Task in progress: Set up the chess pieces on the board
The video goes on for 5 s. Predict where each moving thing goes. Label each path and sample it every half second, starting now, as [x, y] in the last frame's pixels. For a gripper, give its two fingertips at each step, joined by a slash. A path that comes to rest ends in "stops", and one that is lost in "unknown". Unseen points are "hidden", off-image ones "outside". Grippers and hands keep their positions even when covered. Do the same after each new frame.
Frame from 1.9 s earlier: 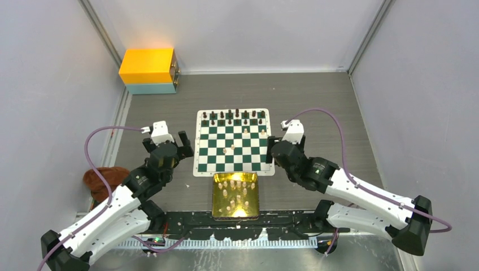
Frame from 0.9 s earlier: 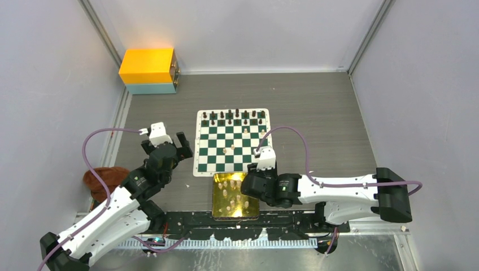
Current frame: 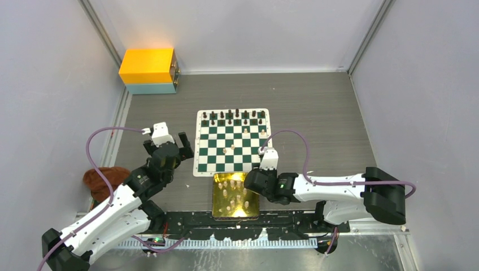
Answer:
gold tin tray with white chess pieces: [236, 195] [241, 192] [247, 188] [261, 173] [275, 155] [288, 142] [294, 137] [297, 135] [297, 135] [297, 133] [298, 130]
left gripper: [147, 141]/[182, 133] [147, 141]/[182, 133] [147, 141]/[182, 133] [149, 141]/[183, 133] [150, 140]/[184, 132] [151, 139]/[186, 132] [153, 139]/[188, 131] [155, 139]/[189, 131] stops
right gripper: [255, 183]/[260, 183] [260, 180]/[266, 180] [266, 177]/[271, 177] [280, 163]/[285, 164] [297, 148]/[302, 150] [308, 138]/[312, 141] [311, 136]/[315, 139] [311, 135]/[316, 138] [311, 135]/[315, 138] [313, 132]/[317, 135] [313, 130]/[319, 133]

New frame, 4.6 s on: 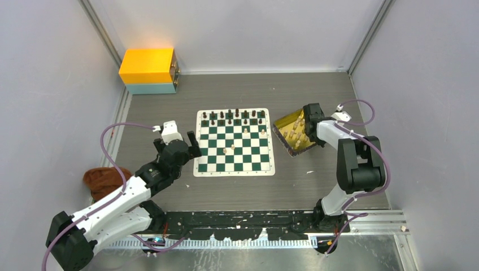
right gripper: [313, 132]/[317, 135] [312, 130]/[319, 133] [312, 128]/[322, 131] [298, 123]/[310, 126] [269, 123]/[280, 124] [260, 131]/[268, 131] [259, 132]/[267, 132] [260, 132]/[266, 132] [261, 134]/[265, 134] [261, 144]/[266, 144] [262, 154]/[266, 154]

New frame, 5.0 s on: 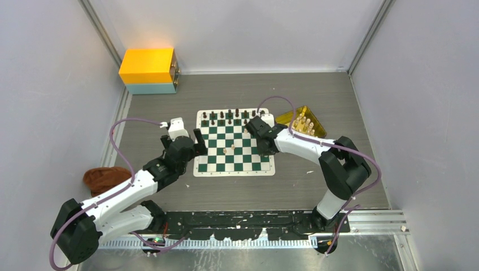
right gripper: [262, 154]/[266, 154] [263, 157]/[267, 157] [262, 158]/[267, 158] [258, 155]/[266, 155] [249, 143]/[257, 143] [241, 133]/[250, 132] [242, 130]/[250, 130] [243, 131]/[249, 131] [243, 131]/[249, 131] [244, 130]/[249, 130] [250, 144]/[255, 143]

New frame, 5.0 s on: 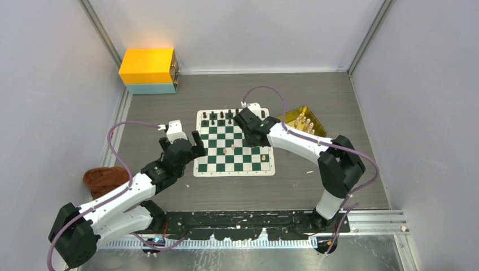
right gripper: [251, 145]/[255, 144] [253, 156]/[257, 156] [253, 157]/[257, 156] [253, 158]/[257, 157] [253, 159]/[258, 158] [252, 158]/[259, 157] [246, 155]/[253, 154] [232, 147]/[240, 146] [229, 146]/[237, 145] [230, 147]/[235, 146] [234, 149]/[238, 149]

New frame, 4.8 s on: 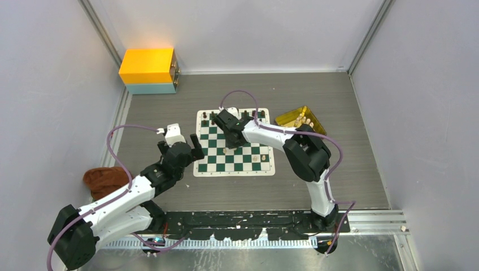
right gripper: [231, 147]/[236, 147] [239, 153]/[244, 153] [243, 157]/[247, 156] [245, 160]/[249, 159] [244, 161]/[250, 159] [240, 158]/[248, 156] [227, 153]/[235, 151] [223, 151]/[230, 150] [223, 151]/[228, 150] [227, 154]/[232, 152] [233, 157]/[238, 156]

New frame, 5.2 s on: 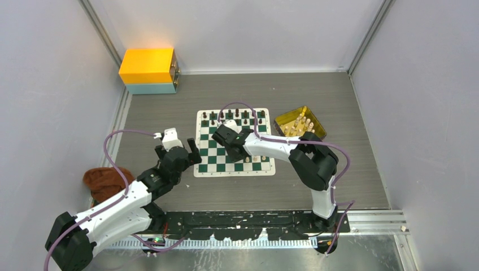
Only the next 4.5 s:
left gripper: [158, 146]/[190, 138] [158, 146]/[190, 138] [158, 146]/[190, 138] [159, 146]/[191, 139] [161, 144]/[194, 136] [165, 142]/[196, 134] [166, 141]/[198, 133] stops
right gripper: [236, 159]/[240, 157] [236, 159]/[240, 157] [234, 160]/[242, 159] [234, 158]/[242, 156] [247, 130]/[256, 130] [279, 121]/[288, 122] [286, 126]/[295, 127] [288, 128]/[296, 129] stops

